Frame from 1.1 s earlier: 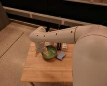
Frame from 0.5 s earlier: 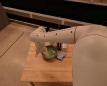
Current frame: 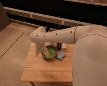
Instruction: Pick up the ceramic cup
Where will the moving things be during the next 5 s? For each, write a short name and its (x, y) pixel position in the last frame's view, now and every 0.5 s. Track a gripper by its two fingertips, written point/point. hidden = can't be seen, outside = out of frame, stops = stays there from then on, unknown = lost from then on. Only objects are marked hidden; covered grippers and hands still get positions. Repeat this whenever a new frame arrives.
robot's right gripper: (37, 57)/(47, 56) (37, 57)/(47, 56) (37, 56)/(48, 55) (38, 46)/(48, 43) (40, 41)/(49, 37) (44, 39)/(53, 36) (44, 36)/(51, 32) (44, 40)/(52, 36) (46, 42)/(54, 40) (47, 42)/(54, 39) (45, 44)/(52, 40)

